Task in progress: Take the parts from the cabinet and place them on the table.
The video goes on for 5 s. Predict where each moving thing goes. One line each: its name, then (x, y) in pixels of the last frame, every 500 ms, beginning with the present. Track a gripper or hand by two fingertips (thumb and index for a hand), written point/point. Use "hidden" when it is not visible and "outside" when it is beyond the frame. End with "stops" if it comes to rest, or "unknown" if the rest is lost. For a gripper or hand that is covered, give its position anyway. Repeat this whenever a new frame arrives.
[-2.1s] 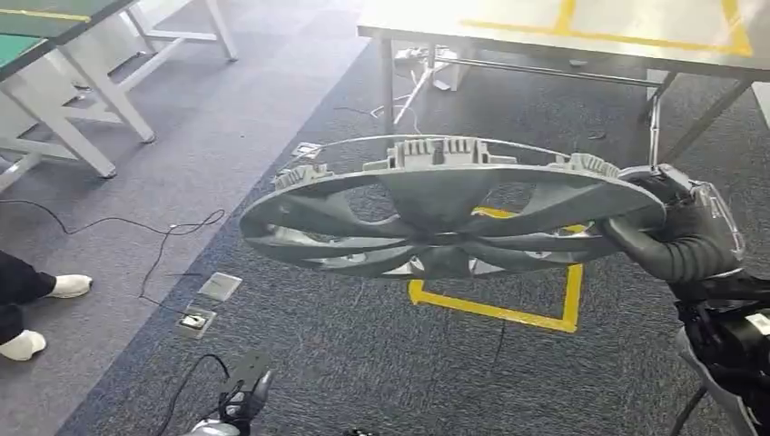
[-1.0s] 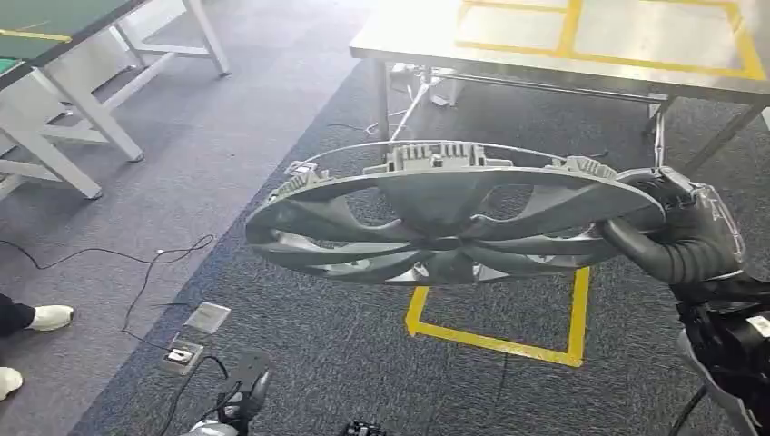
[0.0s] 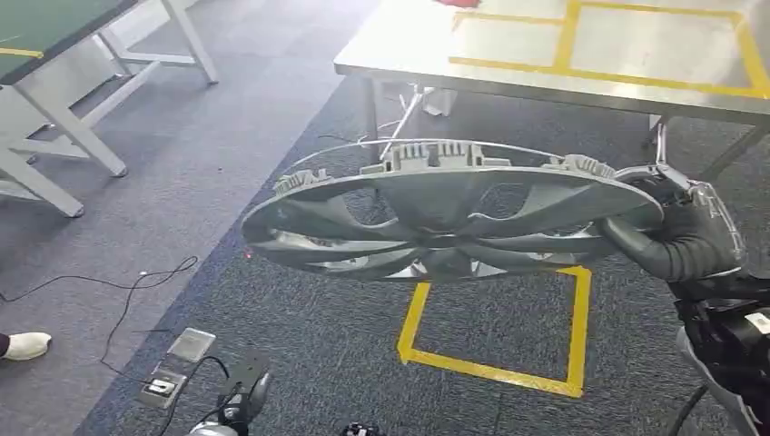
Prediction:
silver wheel cover: (452, 217) (449, 218) (463, 217) (467, 212) (471, 206) (473, 203) (471, 207) (481, 204) (489, 199) (496, 195) (502, 199)
right gripper: (600, 222)/(609, 182) (598, 223)/(608, 184) (608, 225)/(616, 185) (611, 226)/(619, 186) (614, 226)/(623, 187) (618, 227)/(626, 188) (622, 226)/(629, 188) (626, 221)/(635, 185) (630, 219)/(638, 183) (633, 217)/(641, 182) (644, 219)/(652, 183)

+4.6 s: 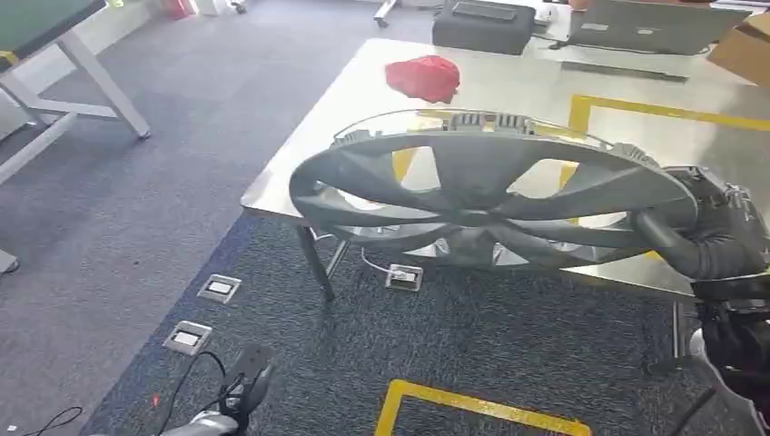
silver wheel cover: (493, 194) (509, 192) (537, 166) (538, 165) (540, 163) (559, 160) (590, 155) (622, 150) (713, 155) (749, 172) (763, 183)
left gripper: (272, 365)/(263, 369) (280, 364)/(272, 367) (280, 365)/(271, 367) (278, 364)/(269, 367) (275, 364)/(267, 366) (280, 367)/(271, 368) (288, 371)/(280, 372) (297, 376)/(288, 376) (300, 378)/(292, 378) stops
right gripper: (635, 214)/(644, 179) (651, 215)/(661, 179) (681, 199)/(698, 163) (683, 197)/(701, 160) (685, 194)/(704, 158) (696, 183)/(715, 150) (714, 167)/(731, 140) (732, 150)/(747, 130) outside outside outside

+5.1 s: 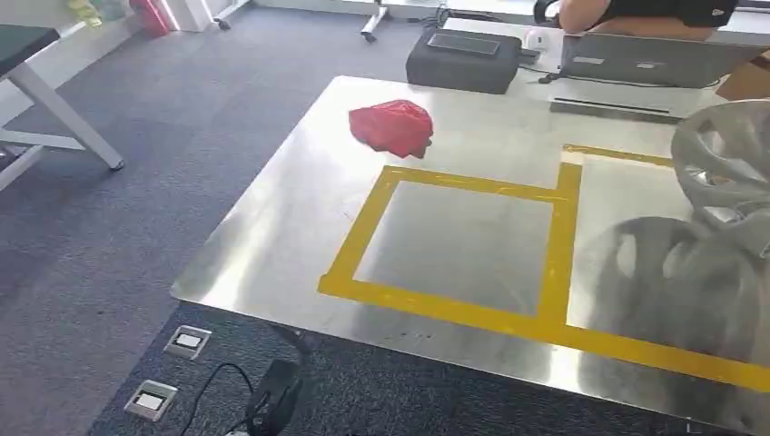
silver wheel cover: (765, 184) (744, 196) (728, 205) (728, 207) (728, 205) (722, 193) (690, 191) (675, 188) (650, 179) (622, 172) (618, 178)
left gripper: (302, 382)/(294, 382) (301, 382)/(293, 382) (301, 382)/(292, 382) (301, 383)/(292, 383) (301, 383)/(292, 383) (305, 385)/(290, 382) (322, 392)/(277, 377) (326, 399)/(271, 376) (322, 402)/(268, 376) stops
right gripper: outside outside (750, 235)/(762, 213) (758, 209)/(768, 185) (761, 196)/(768, 173) (760, 185)/(767, 163) (748, 198)/(760, 174) (749, 175)/(760, 155) (733, 125)/(744, 113) (705, 112)/(713, 100) (719, 126)/(730, 143)

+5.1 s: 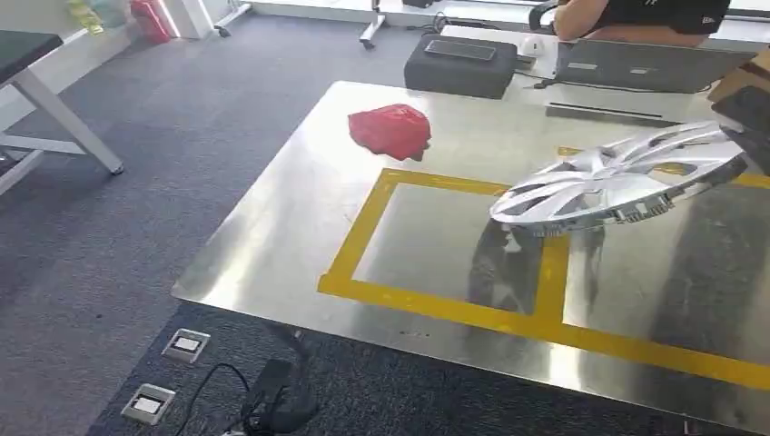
silver wheel cover: (618, 179) (629, 225) (632, 220) (632, 220) (635, 222) (640, 224) (640, 225) (630, 216) (619, 192) (608, 167) (600, 145)
left gripper: (320, 406)/(266, 376) (318, 406)/(266, 376) (318, 406)/(266, 376) (315, 403)/(267, 376) (302, 392)/(271, 379) (289, 384)/(275, 381) stops
human hand: outside outside outside (563, 32)/(548, 32) (552, 47)/(536, 43) (553, 49)/(539, 47) (552, 52)/(538, 49) (550, 50)/(535, 48) (545, 38)/(532, 36) (541, 26)/(528, 23) (538, 18)/(526, 16)

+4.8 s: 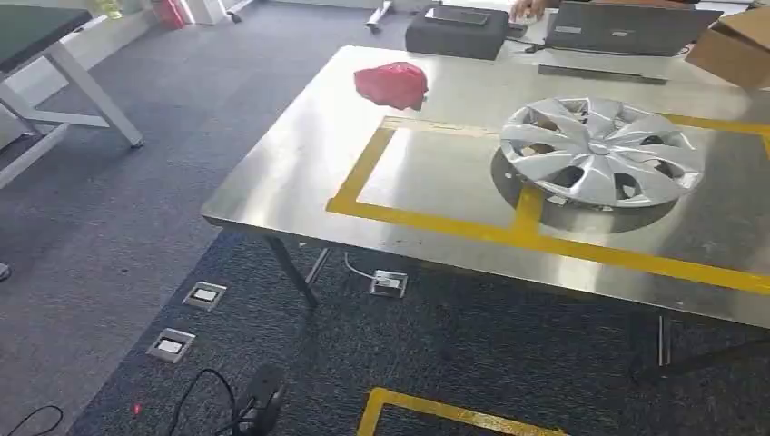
silver wheel cover: (602, 153) (599, 134) (597, 115) (597, 94) (598, 72) (597, 60) (595, 49) (594, 42) (592, 35) (582, 27) (539, 20)

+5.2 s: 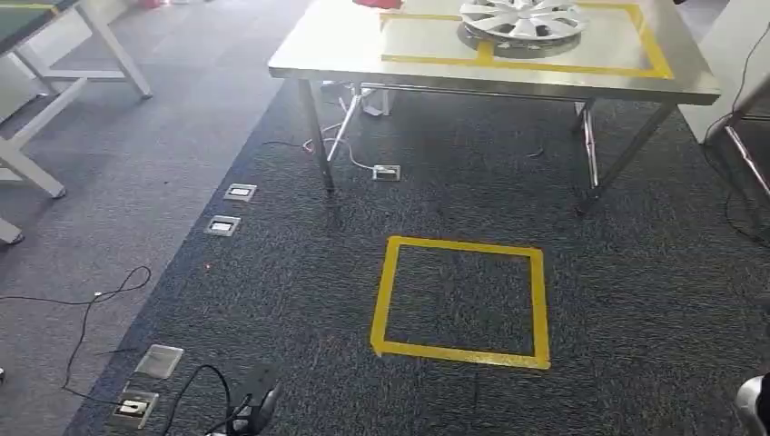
silver wheel cover: (522, 17) (485, 17) (397, 20) (309, 23) (221, 29) (128, 44) (47, 67) (2, 82) hidden hidden hidden

